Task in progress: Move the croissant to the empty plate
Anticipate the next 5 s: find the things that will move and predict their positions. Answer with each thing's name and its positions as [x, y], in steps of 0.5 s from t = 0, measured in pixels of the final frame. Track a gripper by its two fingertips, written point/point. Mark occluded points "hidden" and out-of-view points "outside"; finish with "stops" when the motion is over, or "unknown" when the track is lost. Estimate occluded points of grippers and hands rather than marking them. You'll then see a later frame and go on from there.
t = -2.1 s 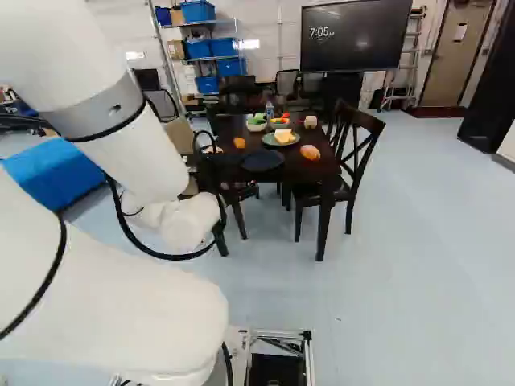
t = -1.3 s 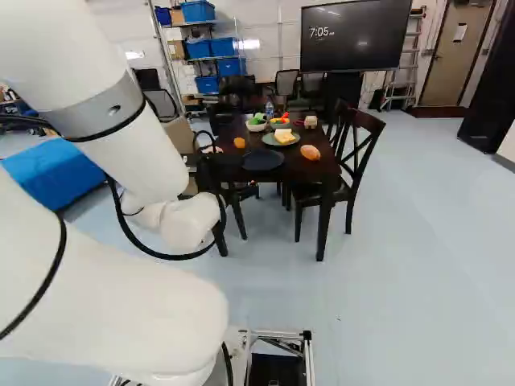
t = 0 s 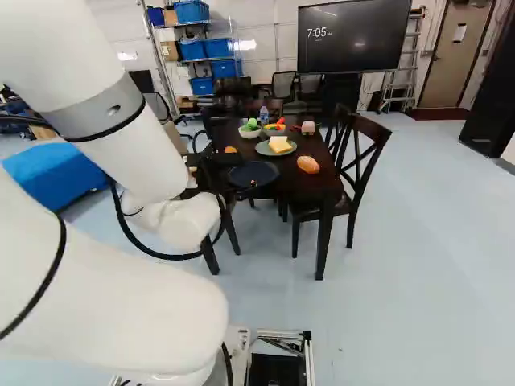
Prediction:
golden croissant: [231, 153] hidden hidden hidden hidden hidden hidden [213, 175] stops
black gripper with orange fingertips: [220, 183]/[254, 183] [220, 183]/[254, 183] [220, 183]/[254, 183] [220, 183]/[254, 183] [220, 179]/[254, 178] [220, 169]/[252, 168] [217, 158]/[248, 157] [213, 149]/[244, 149] [208, 147]/[238, 147] [205, 150]/[234, 150] [202, 154]/[231, 154]

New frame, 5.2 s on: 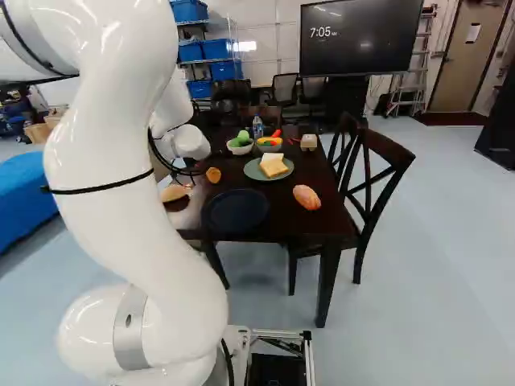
golden croissant: [213, 175] [213, 175] [213, 175] [213, 175] [213, 175] [213, 175] [213, 173] [212, 171] [210, 169] [209, 166] [214, 164]
black gripper with orange fingertips: [200, 156]/[229, 156] [200, 162]/[228, 161] [200, 166]/[228, 165] [200, 170]/[228, 168] [201, 172]/[226, 171] [205, 174]/[223, 173] [205, 173]/[221, 172] [204, 171]/[220, 170] [202, 169]/[219, 168] [200, 166]/[218, 165] [205, 163]/[224, 162]

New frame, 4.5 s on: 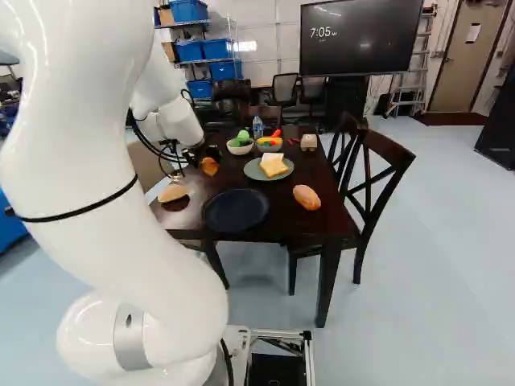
golden croissant: [209, 166] [214, 164] [219, 162] [222, 162] [224, 162] [227, 169] [229, 177] [232, 185] [236, 190] [237, 193] [236, 198]
black gripper with orange fingertips: [200, 166]/[218, 165] [205, 163]/[224, 162] [209, 161]/[229, 160] [211, 161]/[232, 160] [214, 162]/[235, 161] [215, 169]/[238, 168] [217, 177]/[240, 176] [219, 185]/[243, 183] [225, 190]/[248, 188] [225, 194]/[248, 192] [221, 195]/[250, 194]

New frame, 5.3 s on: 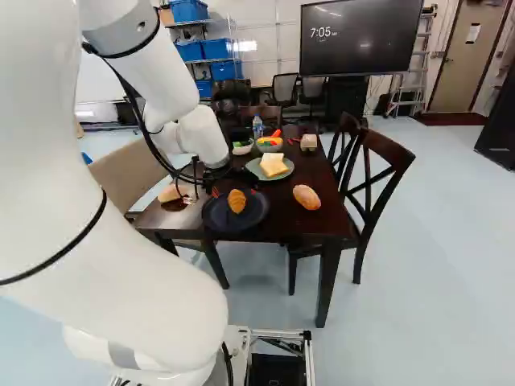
golden croissant: [237, 201] [237, 201] [237, 201] [237, 201] [237, 201] [237, 201] [237, 201] [239, 195] [244, 186] [248, 176] [251, 169]
black gripper with orange fingertips: [216, 194]/[254, 192] [214, 192]/[254, 190] [213, 190]/[254, 188] [214, 187]/[255, 185] [214, 184]/[257, 182] [214, 181]/[258, 178] stops

